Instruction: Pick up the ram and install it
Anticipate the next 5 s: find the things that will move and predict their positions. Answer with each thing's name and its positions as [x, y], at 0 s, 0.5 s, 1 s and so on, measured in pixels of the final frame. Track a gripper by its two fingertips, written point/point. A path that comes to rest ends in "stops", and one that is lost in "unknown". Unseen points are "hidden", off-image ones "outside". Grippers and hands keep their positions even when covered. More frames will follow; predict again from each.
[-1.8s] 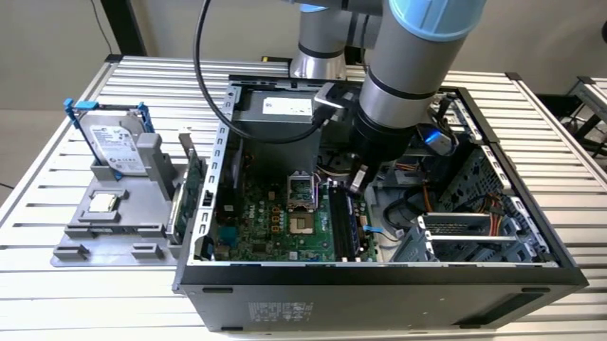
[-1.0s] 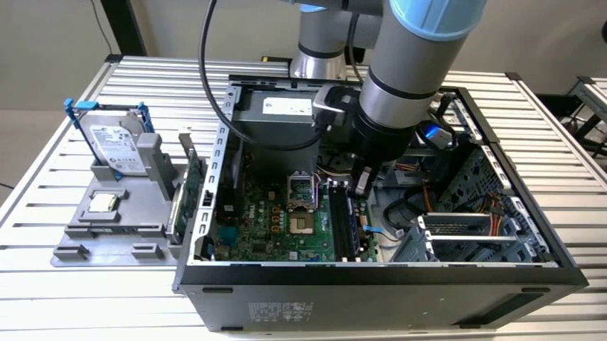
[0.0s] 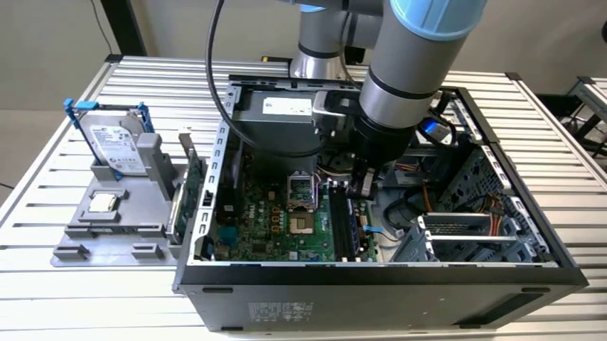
gripper: [353, 196]/[353, 196] [353, 196]/[353, 196] [354, 196]/[354, 196] [354, 197]/[354, 197] [354, 197]/[354, 197] [355, 200]/[355, 200] [356, 206]/[356, 206] [357, 213]/[357, 213] stops

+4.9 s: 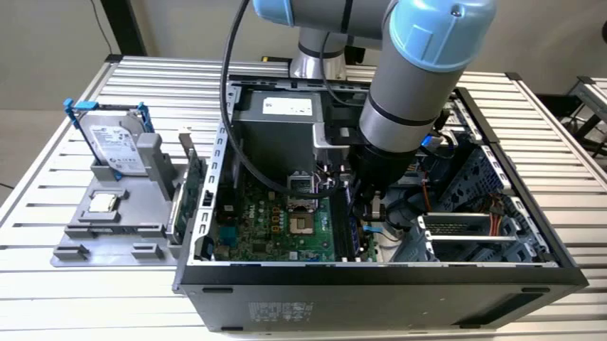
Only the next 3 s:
gripper: [354, 213]/[354, 213] [353, 216]/[353, 216] [352, 217]/[352, 217] [355, 210]/[355, 210] [358, 202]/[358, 202] [361, 194]/[361, 194] [364, 185]/[364, 185]

